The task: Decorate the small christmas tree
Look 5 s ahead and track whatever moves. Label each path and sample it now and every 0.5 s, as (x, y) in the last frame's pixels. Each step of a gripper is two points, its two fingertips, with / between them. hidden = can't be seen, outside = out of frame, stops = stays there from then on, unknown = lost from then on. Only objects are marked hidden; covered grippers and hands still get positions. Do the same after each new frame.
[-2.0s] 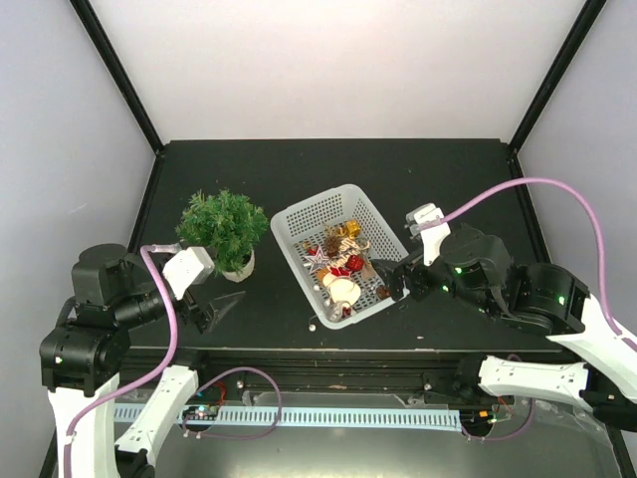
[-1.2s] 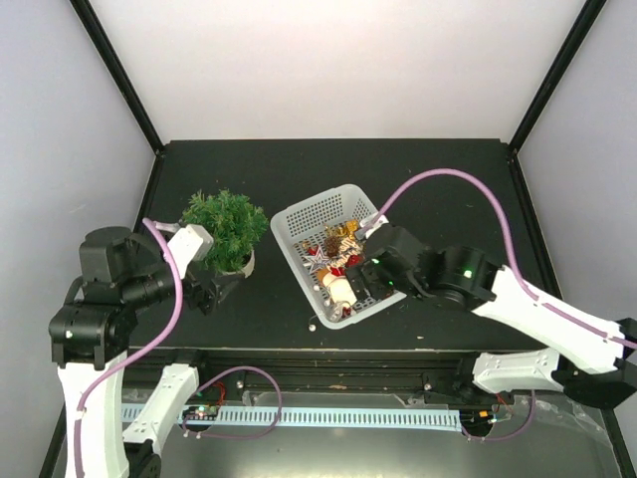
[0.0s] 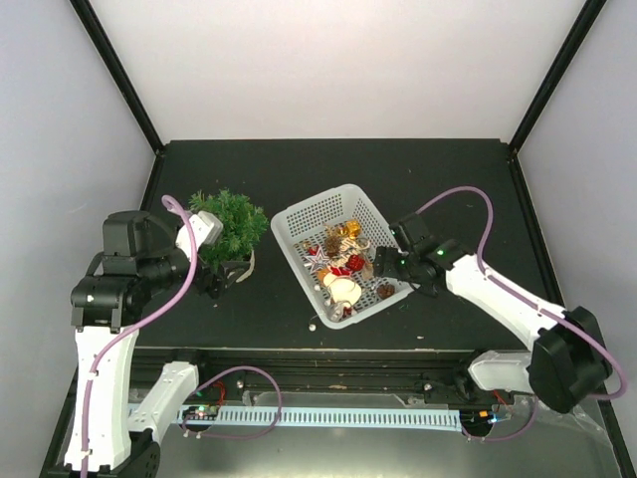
small potted Christmas tree: (223, 235) (223, 235) (223, 235) (223, 235) (223, 235) (223, 235) (223, 235) (223, 235) (224, 236) (235, 231) (257, 218)
white plastic basket of ornaments: (343, 256) (356, 260) (360, 259) (367, 255) (370, 254) stops
string of white lights with battery box: (327, 303) (338, 307) (340, 305) (345, 301) stops
robot's left gripper: (221, 236)/(248, 264) (220, 227)/(248, 251) (221, 220)/(250, 244) (198, 203)/(234, 226) (177, 182)/(203, 192) (159, 187)/(180, 194) (171, 194)/(190, 200) (185, 190)/(203, 197) (200, 197)/(206, 200) (218, 191)/(218, 191) (243, 179)/(243, 179)
robot's right gripper: (374, 264)/(404, 271) (386, 265)/(417, 275) (347, 224)/(377, 231) (381, 221)/(410, 233) (373, 209)/(402, 217) (355, 197)/(385, 199) (352, 199)/(381, 201) (353, 206)/(382, 208) stops

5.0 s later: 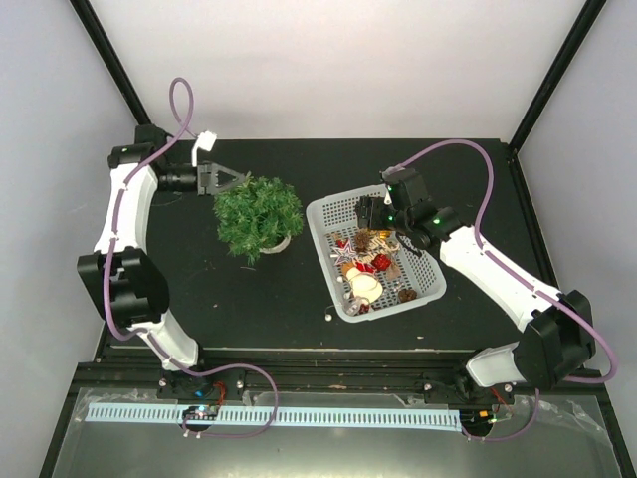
small potted Christmas tree: (259, 217) (269, 220) (276, 212) stops
string of white lights with battery box: (346, 297) (346, 297) (346, 297) (346, 297) (346, 297) (346, 297) (346, 297) (348, 291) (352, 277) (353, 270) (353, 269)
robot's left gripper: (245, 179)/(245, 179) (263, 180)/(263, 180) (264, 173)/(267, 174) (264, 174)/(267, 174) (234, 175)/(240, 178) (235, 198)/(242, 205) (237, 210)/(243, 218) (232, 210)/(241, 227) (273, 245)/(276, 274) (310, 240)/(316, 269) (337, 223)/(345, 250)
robot's right gripper: (356, 208)/(386, 210) (357, 209)/(387, 211) (359, 211)/(389, 213) (358, 213)/(389, 215) (362, 248)/(387, 247) (361, 281)/(383, 277) (360, 285)/(371, 283) (371, 250)/(371, 250) (375, 223)/(375, 223) (378, 217)/(378, 217) (375, 218)/(375, 218)

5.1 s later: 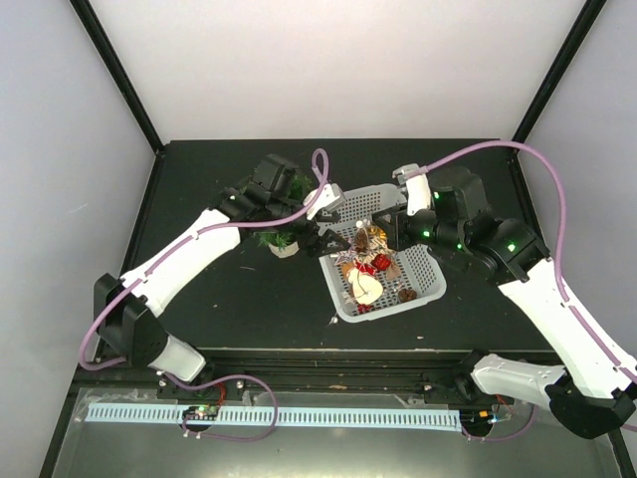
string of white lights with battery box: (353, 269) (352, 267) (348, 260) (337, 250) (322, 246) (313, 243) (304, 242) (295, 230) (275, 215) (273, 207) (278, 217)
robot's left gripper: (340, 220)/(349, 247) (355, 227)/(359, 240) (354, 216)/(354, 216) (341, 192)/(341, 192) (319, 174)/(319, 174) (310, 171)/(310, 171) (295, 168)/(295, 168) (252, 149)/(252, 149) (219, 173)/(219, 173) (212, 180)/(212, 180) (224, 185)/(224, 185)
robot's right gripper: (374, 218)/(374, 218) (372, 219)/(372, 219) (364, 231)/(384, 224) (372, 250)/(400, 237) (340, 277)/(362, 261) (318, 284)/(338, 267) (311, 279)/(311, 279) (322, 260)/(322, 260) (320, 211)/(320, 211) (328, 196)/(328, 196) (341, 203)/(341, 203)

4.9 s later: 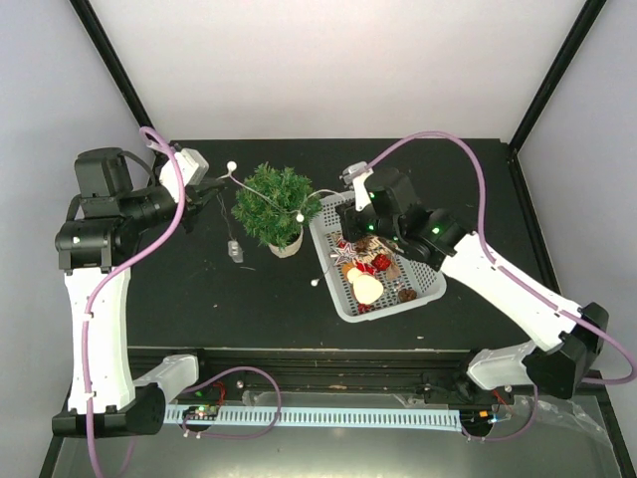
white plastic basket of ornaments: (374, 252) (374, 252) (374, 252) (376, 252) (390, 245) (411, 233) stops
string of white lights with battery box: (277, 214) (284, 234) (283, 255) (283, 269) (291, 261) (301, 235) (288, 206) (287, 191) (285, 180) stops
robot's left gripper: (222, 184)/(222, 184) (235, 210)/(235, 210) (233, 216)/(233, 216) (235, 225)/(235, 225) (256, 236)/(256, 236) (252, 225)/(252, 225) (233, 205)/(233, 205) (233, 198)/(233, 198) (236, 190)/(236, 190) (236, 179)/(236, 179) (241, 178)/(242, 178)
robot's right gripper: (338, 209)/(338, 209) (336, 221)/(336, 221) (310, 261)/(310, 261) (306, 277)/(306, 277) (339, 254)/(339, 254) (351, 211)/(351, 211) (345, 177)/(345, 177) (334, 143)/(334, 143) (329, 128)/(329, 128) (333, 117)/(333, 117) (337, 128)/(337, 128)

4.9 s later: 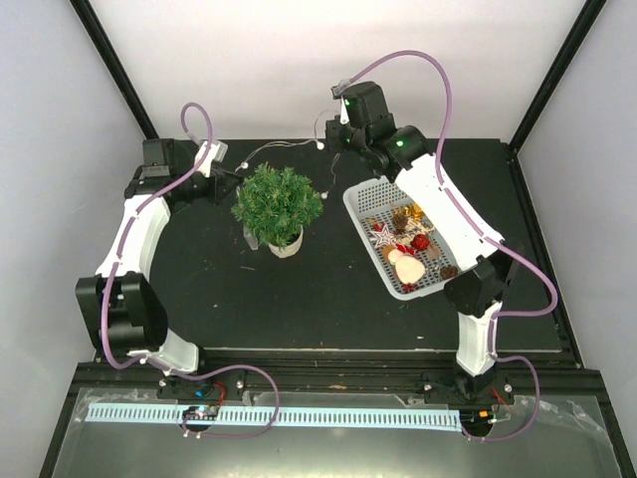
string of white lights with battery box: (283, 176) (284, 183) (288, 190) (294, 193) (294, 197) (293, 200) (291, 208) (296, 213) (292, 218) stops
robot's left gripper: (240, 179)/(240, 179) (242, 177)/(246, 179) (233, 173)/(250, 180) (223, 165)/(247, 176) (224, 163)/(246, 173) (223, 158)/(244, 171) (250, 181)/(270, 215) (286, 228)/(297, 265) (304, 233)/(316, 269) (325, 252)/(326, 256) (313, 256)/(313, 256)
robot's right gripper: (336, 125)/(336, 125) (340, 137)/(340, 137) (347, 163)/(347, 163) (351, 160)/(351, 160) (350, 172)/(350, 172) (347, 177)/(347, 177) (333, 205)/(333, 205) (322, 212)/(322, 212) (313, 209)/(313, 209) stops

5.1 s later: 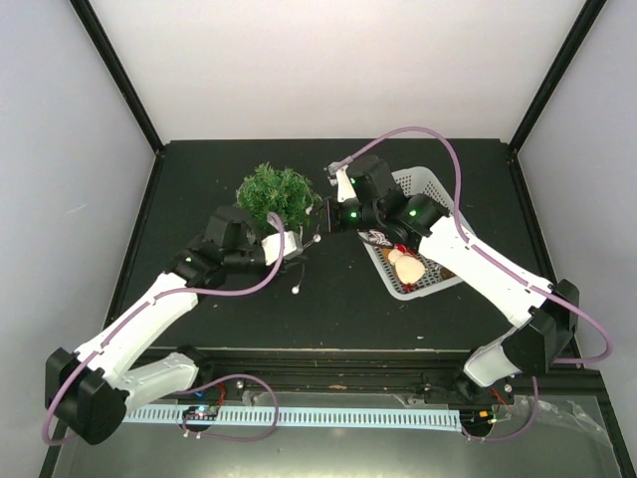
string of white lights with battery box: (288, 220) (280, 220) (274, 220) (269, 218) (266, 214) (263, 208) (264, 203) (267, 201) (272, 199) stops
robot's left gripper: (305, 259)/(305, 259) (269, 248)/(269, 248) (244, 244)/(244, 244) (228, 233)/(228, 233) (220, 232)/(220, 232) (203, 212)/(203, 212) (198, 183)/(198, 183) (204, 160)/(204, 160) (222, 153)/(222, 153) (236, 149)/(236, 150) (244, 143)/(257, 161)
robot's right gripper: (311, 215)/(311, 215) (309, 221)/(309, 221) (301, 228)/(308, 228) (293, 227)/(315, 227) (303, 204)/(328, 203) (303, 195)/(329, 195) (302, 197)/(327, 196) (303, 195)/(329, 194) (315, 152)/(339, 156) (314, 134)/(332, 136) (311, 142)/(330, 143)

